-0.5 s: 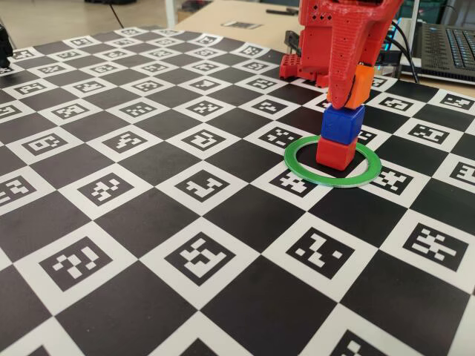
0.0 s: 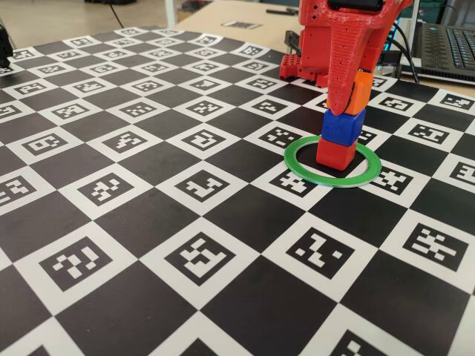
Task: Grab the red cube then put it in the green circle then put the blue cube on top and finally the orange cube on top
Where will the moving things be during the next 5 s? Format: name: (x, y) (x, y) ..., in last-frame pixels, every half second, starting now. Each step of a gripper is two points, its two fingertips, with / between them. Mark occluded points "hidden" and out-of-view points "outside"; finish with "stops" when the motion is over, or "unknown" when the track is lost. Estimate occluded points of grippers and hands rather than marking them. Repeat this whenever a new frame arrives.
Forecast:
red robot gripper: (336, 115)/(358, 98) (321, 79)/(353, 70) (307, 42)/(349, 43) outside outside outside (235, 74)/(243, 71) (245, 84)/(253, 82) (258, 96)/(265, 95) stops

